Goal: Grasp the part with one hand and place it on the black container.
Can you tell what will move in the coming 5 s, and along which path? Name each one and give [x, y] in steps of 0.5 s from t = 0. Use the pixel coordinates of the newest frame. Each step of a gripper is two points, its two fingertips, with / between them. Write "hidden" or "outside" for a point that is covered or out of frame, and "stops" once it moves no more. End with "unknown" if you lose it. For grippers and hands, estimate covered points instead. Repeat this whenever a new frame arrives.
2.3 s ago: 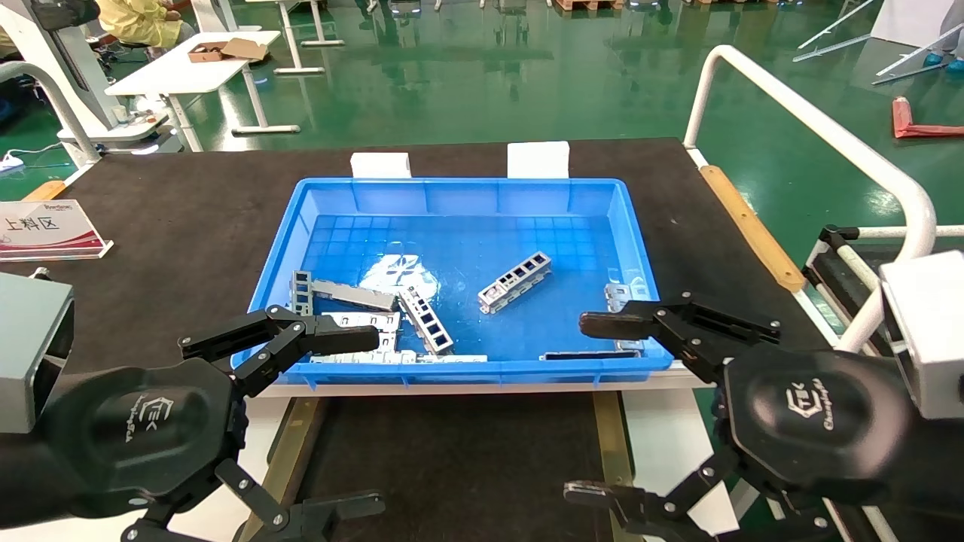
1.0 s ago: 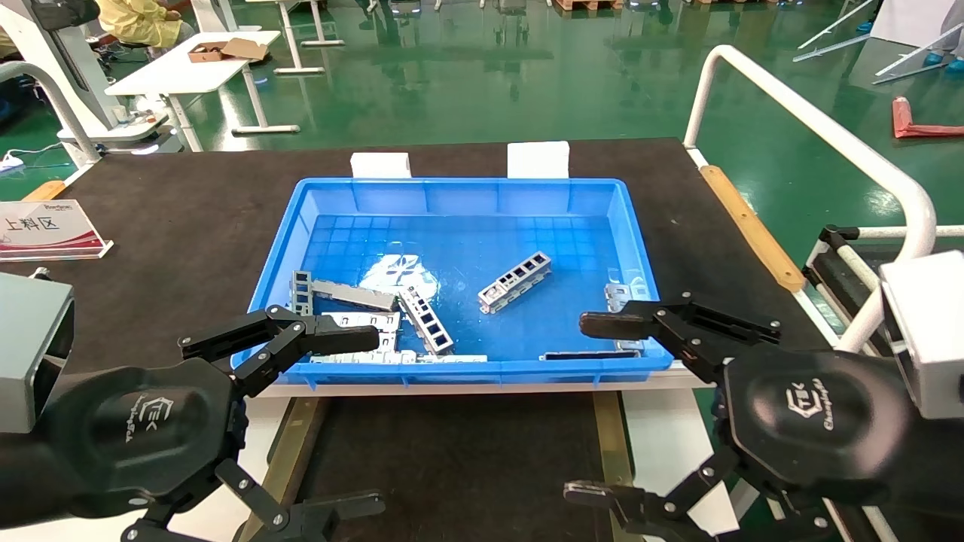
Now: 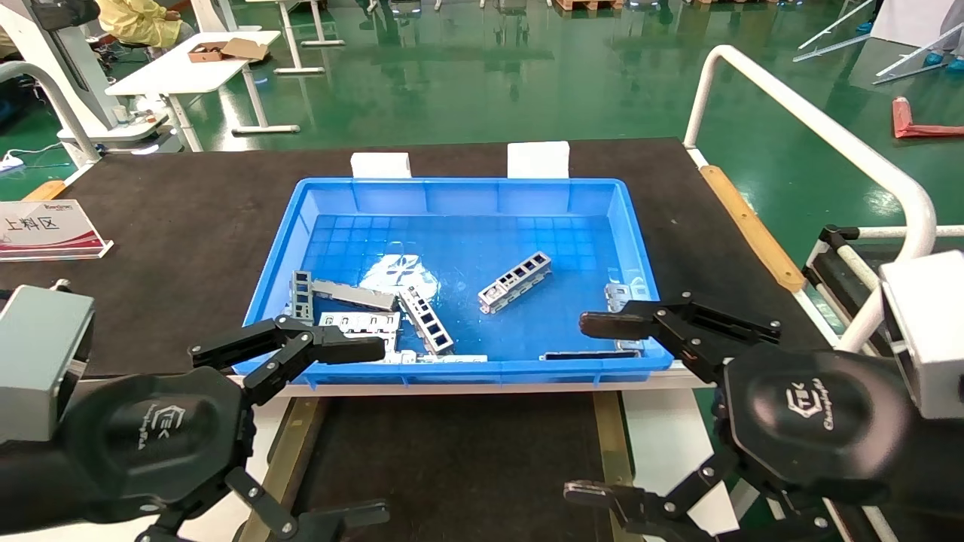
grey metal slotted bracket: [515, 282] [515, 282] [515, 282] [515, 282] [515, 282] [515, 282] [515, 282] [515, 282] [515, 281] [514, 274] [527, 245]
robot's left gripper: [332, 485]/[339, 350] [385, 432]/[376, 327] [457, 357]/[433, 282] [507, 301]/[475, 245] [525, 273]/[489, 230] [515, 279]/[477, 241] [513, 292]/[475, 256] [509, 299]/[473, 267] [506, 297]/[481, 276] [502, 289]/[491, 280] [509, 256]/[501, 249]
robot's right gripper: [587, 469]/[594, 340] [587, 469]/[594, 340] [587, 469]/[594, 340] [587, 469]/[594, 340] [587, 469]/[594, 340] [587, 469]/[594, 340] [587, 469]/[594, 340] [584, 464]/[591, 342] [572, 442]/[579, 356] [565, 412]/[568, 379] [564, 399]/[565, 391]

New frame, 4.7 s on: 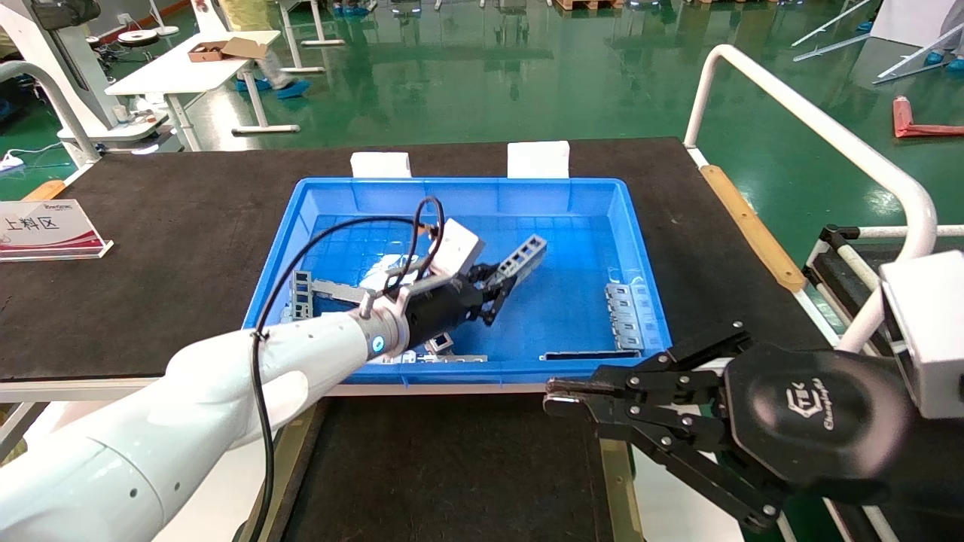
grey metal slotted bracket: [512, 268] [536, 230] [551, 239] [531, 336] [510, 433] [493, 504] [490, 472] [486, 438] [481, 438] [478, 448] [480, 453]
robot's left gripper: [503, 278]/[494, 271] [517, 245]/[509, 238] [524, 254]/[516, 246] [510, 347]/[504, 335] [489, 473]/[483, 458] [470, 525]/[462, 514] [477, 486]/[467, 482] [480, 447]/[470, 446] [475, 451]/[466, 453] [474, 466]/[464, 468] [474, 474]/[464, 476]

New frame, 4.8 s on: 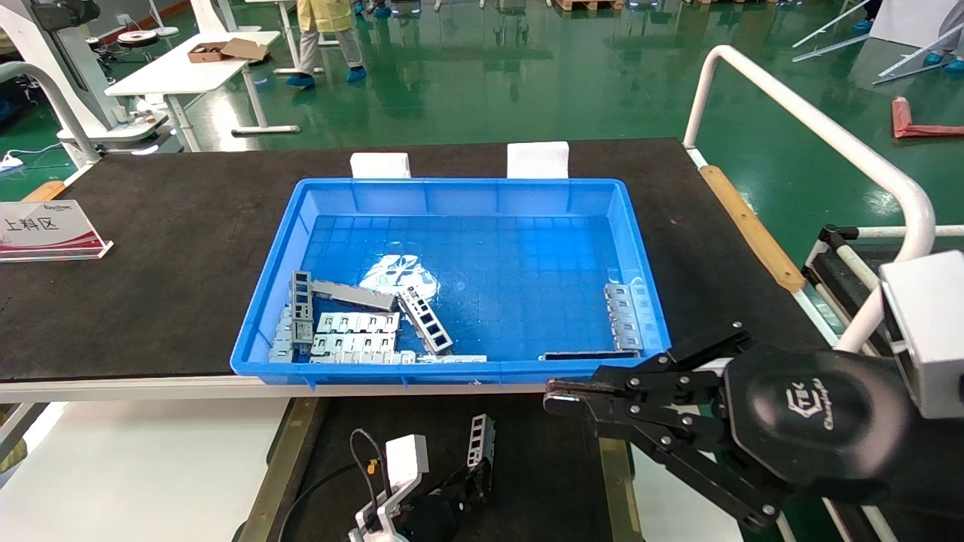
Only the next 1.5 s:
robot's left gripper: [473, 473]/[464, 475] [477, 469]/[464, 471] [478, 456]/[450, 454] [449, 491]/[410, 467]
robot's right gripper: [564, 398]/[565, 392] [564, 407]/[566, 384] [569, 433]/[575, 362] [581, 460]/[589, 345]

